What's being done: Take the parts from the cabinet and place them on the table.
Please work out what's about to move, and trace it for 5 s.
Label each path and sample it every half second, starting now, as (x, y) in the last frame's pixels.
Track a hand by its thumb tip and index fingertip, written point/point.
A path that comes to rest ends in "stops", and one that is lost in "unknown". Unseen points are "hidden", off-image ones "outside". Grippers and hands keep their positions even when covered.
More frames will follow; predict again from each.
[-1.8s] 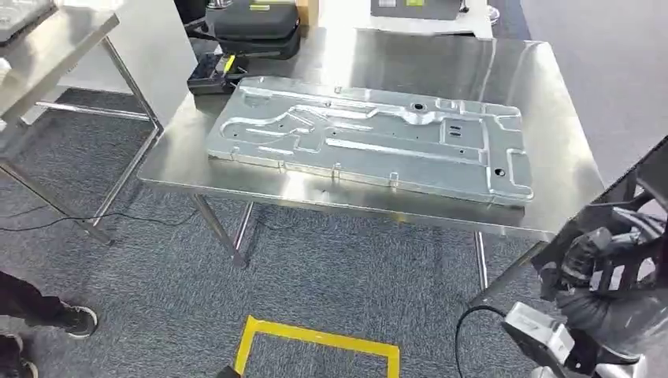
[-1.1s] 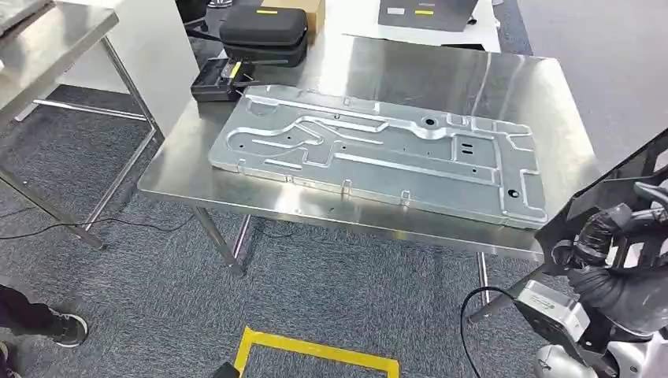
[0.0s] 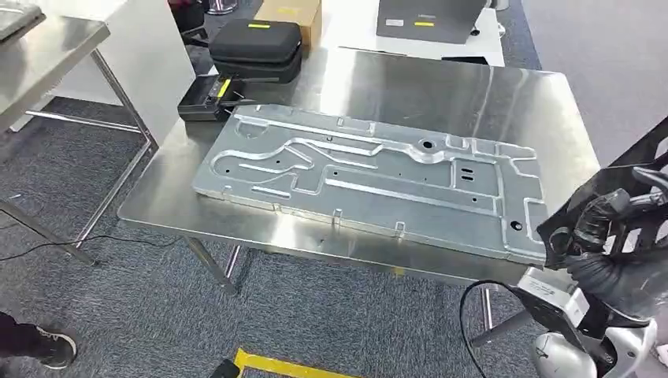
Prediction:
black plastic license plate holder: (638, 211) (622, 198) (528, 146) (434, 94) (386, 123) (367, 156) (377, 168) (398, 173) (391, 179) (385, 184) (413, 183)
right robot hand: (622, 195)/(636, 171) (599, 192)/(595, 175) (502, 155)/(490, 131) (406, 118)/(384, 87) (349, 145)/(327, 121) (321, 174)/(300, 152) (326, 181)/(307, 157) (343, 181)/(329, 156) (340, 185)/(330, 157) (336, 190)/(331, 159) (378, 186)/(382, 129)

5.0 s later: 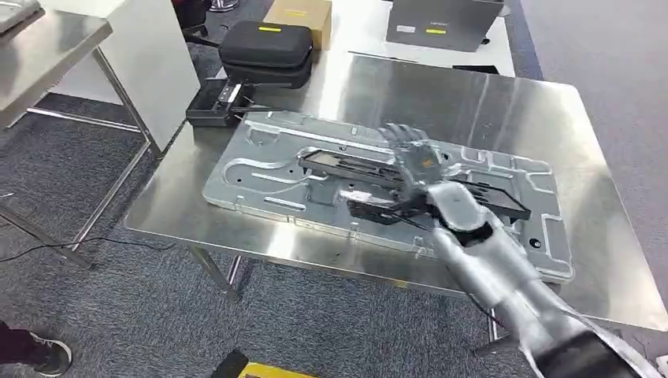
black plastic license plate holder: (413, 183) (396, 191) (398, 187) (386, 177) (384, 162) (386, 146) (388, 131) (385, 116) (381, 102) (366, 90) (360, 88)
right robot hand: (378, 186)/(382, 129) (485, 262)/(580, 195) (583, 334)/(656, 286) (619, 347)/(666, 308) (616, 349)/(660, 306) (608, 352)/(653, 304) (600, 354)/(645, 301) (593, 354)/(642, 296) (586, 352)/(639, 290) (574, 344)/(624, 298) outside

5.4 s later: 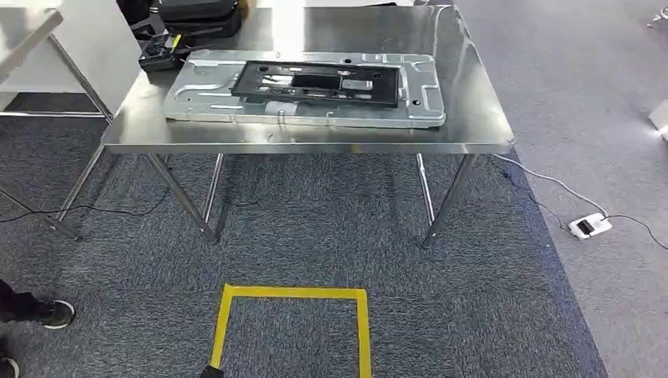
black plastic license plate holder: (316, 82) (269, 85) (216, 92) (158, 108) (106, 130) (55, 153) (4, 175) hidden hidden hidden hidden

